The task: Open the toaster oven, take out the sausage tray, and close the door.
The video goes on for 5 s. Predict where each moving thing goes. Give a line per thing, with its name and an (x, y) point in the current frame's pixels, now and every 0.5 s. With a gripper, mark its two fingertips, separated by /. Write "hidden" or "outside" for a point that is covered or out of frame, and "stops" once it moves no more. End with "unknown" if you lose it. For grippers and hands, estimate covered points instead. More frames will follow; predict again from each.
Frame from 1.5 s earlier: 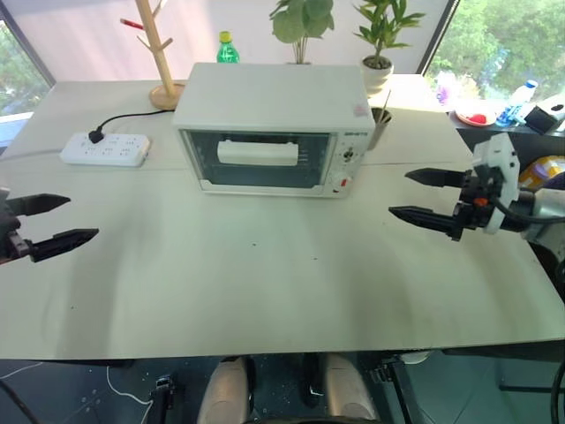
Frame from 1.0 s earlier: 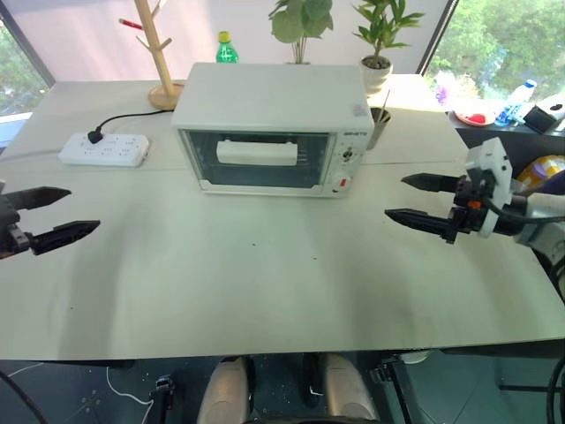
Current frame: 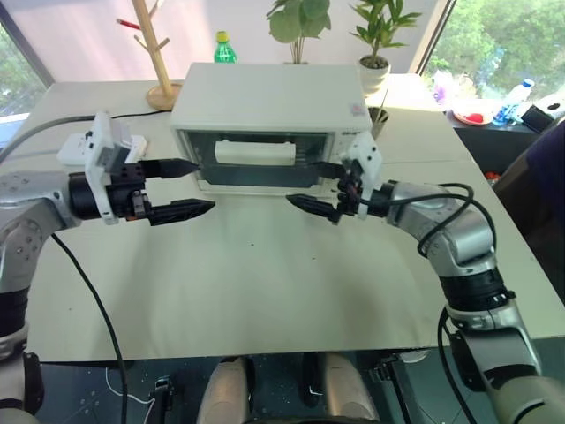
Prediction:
glass oven door with white handle: (258, 162) (256, 172) (253, 182) (254, 189) (257, 197) (255, 213) (256, 227) stops
left gripper: (200, 167)/(215, 204) (201, 140)/(215, 169) (202, 114)/(215, 135) (218, 139)/(223, 145) (227, 167)/(229, 171) (227, 201)/(229, 203) (227, 211)/(228, 214) (213, 172)/(229, 201) (211, 165)/(228, 195) (211, 167)/(229, 196) (214, 163)/(232, 193)
right gripper: (306, 165)/(285, 196) (294, 179)/(277, 213) (281, 193)/(269, 231) (283, 203)/(271, 240) (308, 208)/(293, 244) (372, 214)/(362, 255) (380, 182)/(360, 217) (329, 164)/(306, 204) (281, 160)/(261, 178) (264, 166)/(260, 181) (260, 160)/(258, 172)

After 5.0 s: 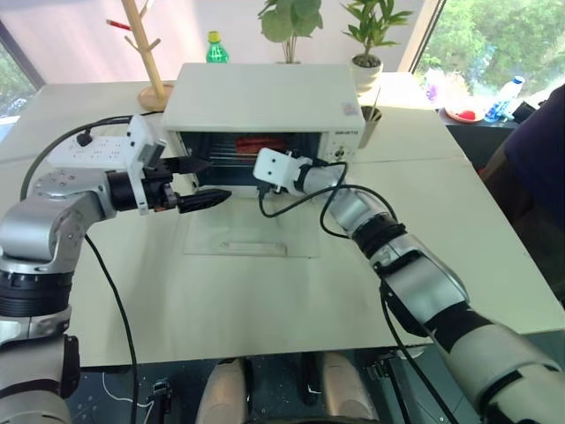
metal baking tray: (252, 147) (253, 146) (254, 145) (254, 155) (253, 174) (261, 175) (272, 199) (271, 210) (271, 221) (269, 228) (269, 234)
red sausage: (259, 140) (260, 140) (261, 139) (260, 148) (260, 166) (269, 166) (274, 186) (273, 196) (272, 205) (272, 210) (280, 230)
red sausage: (260, 148) (262, 147) (263, 146) (263, 156) (262, 175) (270, 175) (278, 195) (278, 205) (279, 214) (279, 220) (291, 241)
left gripper: (214, 163)/(232, 193) (213, 156)/(228, 183) (211, 149)/(223, 172) (212, 146)/(225, 168) (212, 148)/(226, 171) (212, 150)/(225, 174) (199, 160)/(211, 178) (218, 185)/(223, 200) (238, 211)/(236, 222) (252, 236)/(245, 246) (252, 245)/(248, 251)
right gripper: (260, 160)/(258, 172) (260, 160)/(258, 169) (259, 160)/(258, 166) (259, 171)/(258, 176) (259, 193)/(260, 197) (267, 194)/(269, 199) (283, 216)/(288, 223) (286, 226)/(291, 234) (288, 236)/(295, 244) (290, 242)/(298, 251) (298, 234)/(303, 259)

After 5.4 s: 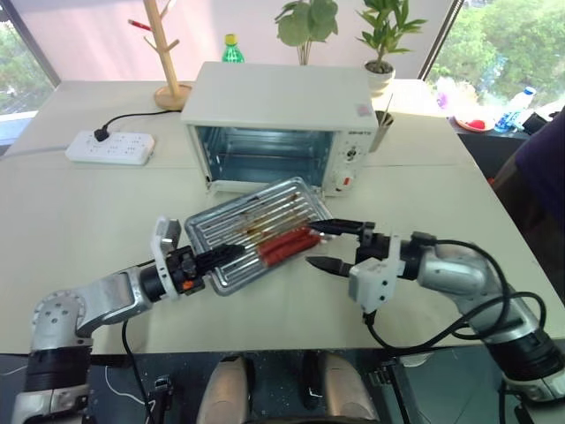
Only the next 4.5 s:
glass oven door with white handle: (262, 223) (262, 223) (262, 223) (261, 221) (261, 189) (260, 194) (263, 157) stops
metal baking tray: (260, 234) (214, 248) (155, 257) (91, 262) (90, 262) (115, 256) (132, 254) (185, 251) (245, 239) (270, 249)
red sausage: (283, 240) (244, 243) (192, 245) (131, 249) (133, 251) (154, 246) (169, 246) (217, 249) (266, 246) (286, 260)
red sausage: (291, 250) (255, 250) (205, 248) (146, 250) (146, 252) (166, 249) (181, 250) (227, 255) (276, 255) (296, 270)
left gripper: (245, 248)/(244, 253) (209, 265)/(209, 270) (160, 278)/(160, 283) (98, 286)/(99, 290) (95, 284)/(96, 289) (115, 276)/(115, 281) (130, 272)/(130, 277) (176, 265)/(175, 270) (226, 248)/(225, 252) (248, 254)/(245, 257)
right gripper: (307, 224)/(305, 258) (341, 204)/(330, 232) (348, 208)/(336, 232) (333, 220)/(322, 242) (332, 191)/(317, 209) (331, 191)/(317, 211) (338, 208)/(326, 228) (348, 214)/(338, 237) (384, 220)/(364, 252) (403, 225)/(376, 256)

